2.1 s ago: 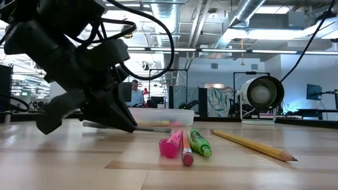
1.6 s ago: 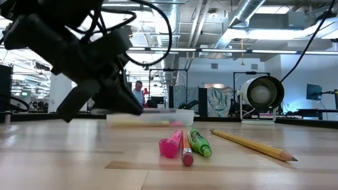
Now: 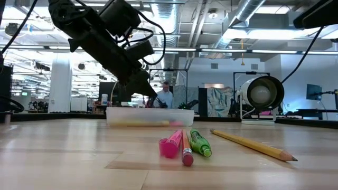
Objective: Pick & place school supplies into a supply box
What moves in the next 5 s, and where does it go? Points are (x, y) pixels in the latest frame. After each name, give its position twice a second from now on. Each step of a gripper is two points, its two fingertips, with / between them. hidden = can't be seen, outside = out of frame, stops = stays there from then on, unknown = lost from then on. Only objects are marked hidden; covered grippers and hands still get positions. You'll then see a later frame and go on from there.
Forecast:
yellow pencil: (253, 145) (253, 145) (253, 145) (256, 145) (260, 145) (260, 145) (260, 146) (259, 146) (261, 143) (264, 141) (266, 138)
robot's left gripper: (154, 92)/(156, 95) (161, 78)/(161, 81) (115, 73)/(108, 77) (79, 74)/(70, 77) stops
robot's right gripper: (304, 26)/(296, 26) (264, 34)/(261, 35) (228, 59)/(231, 62) (217, 109)/(222, 110) (220, 124)/(226, 125) (231, 131)/(236, 131) (228, 129)/(233, 130) (222, 126)/(228, 128) (222, 130)/(228, 131) (229, 150)/(234, 148) (253, 156)/(255, 153)

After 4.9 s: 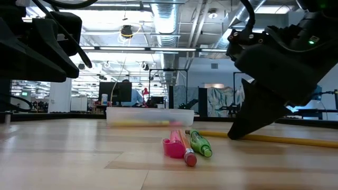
yellow pencil: (266, 138) (266, 138) (267, 138) (271, 139) (272, 139) (273, 139) (273, 139) (273, 135) (274, 127) (251, 112) (222, 97)
robot's right gripper: (250, 155)/(253, 152) (259, 155)/(259, 153) (258, 153)/(258, 153) (268, 149)/(267, 148) (271, 153)/(270, 153) (263, 150)/(263, 150) (256, 147)/(256, 147) (253, 138)/(253, 138) (257, 126)/(257, 126) (255, 124)/(255, 124) (229, 112)/(229, 112)

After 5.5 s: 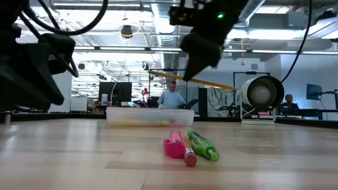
yellow pencil: (194, 81) (163, 77) (158, 84) (156, 98) (153, 113) (152, 122) stops
pink pen: (175, 145) (175, 145) (175, 145) (175, 145) (175, 145) (175, 145) (175, 145) (175, 145) (175, 145) (175, 145) (167, 144)
robot's left gripper: (64, 102)/(54, 106) (46, 104)/(34, 108) (46, 104)/(34, 109) (47, 104)/(35, 109) (48, 104)/(36, 108) (48, 104)/(36, 108) (68, 81)/(58, 84) (110, 68)/(102, 70) (172, 95)/(167, 100) (190, 105)/(185, 108) (188, 124)/(183, 128)
robot's right gripper: (186, 79)/(186, 79) (158, 75)/(158, 75) (153, 79)/(153, 79) (156, 86)/(156, 86) (155, 86)/(155, 86) (153, 85)/(153, 85) (165, 90)/(165, 88) (203, 85)/(203, 83) (262, 51)/(261, 49) (307, 19)/(303, 20) (302, 21)/(299, 22)

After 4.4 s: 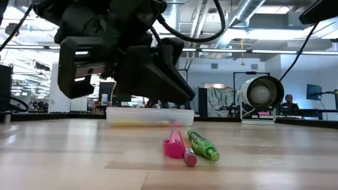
pink pen: (175, 145) (175, 145) (137, 142) (113, 141) (89, 139) (64, 138) (60, 139) (60, 139) (69, 139) (78, 138) (85, 138)
robot's left gripper: (193, 98)/(188, 101) (188, 122)/(183, 126) (177, 137)/(171, 140) (150, 149)/(144, 152) (117, 129)/(111, 131) (111, 110)/(103, 111) (102, 111)/(81, 112) (97, 130)/(79, 132) (88, 141)/(70, 146) (85, 142)/(65, 148) (83, 143)/(67, 149)
robot's right gripper: (303, 24)/(300, 24) (302, 21)/(299, 22) (302, 21)/(299, 22) (305, 21)/(301, 22) (302, 58)/(300, 57) stops

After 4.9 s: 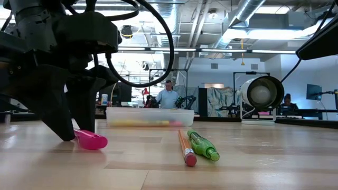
pink pen: (85, 138) (87, 137) (87, 137) (90, 137) (94, 136) (104, 135) (115, 133) (118, 133) (120, 133) (122, 126) (131, 107)
robot's left gripper: (84, 142)/(66, 149) (81, 144)/(71, 147) (83, 144)/(73, 147) (87, 140)/(76, 143) (90, 147)/(82, 150) (104, 149)/(101, 151) (107, 147)/(105, 149) (107, 147)/(104, 149) (111, 144)/(108, 146) (119, 125)/(117, 127) (129, 111)/(128, 114)

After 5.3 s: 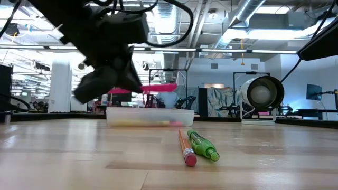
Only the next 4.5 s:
pink pen: (142, 89) (149, 92) (148, 98) (147, 109) (147, 115) (149, 119) stops
robot's left gripper: (141, 89)/(140, 91) (146, 90)/(146, 92) (145, 96)/(145, 98) (145, 94)/(145, 99) (140, 80)/(141, 87) (124, 50)/(122, 55) (97, 39)/(91, 44) (84, 58)/(78, 66) (88, 50)/(81, 57) (88, 50)/(81, 57)
robot's right gripper: (303, 58)/(301, 58) (303, 66)/(301, 66) (305, 98)/(303, 96) (305, 98)/(303, 96) (305, 98)/(303, 96) (293, 96)/(290, 94) (213, 99)/(213, 98) (184, 87)/(185, 90) (185, 87)/(186, 89) (189, 121)/(189, 121)

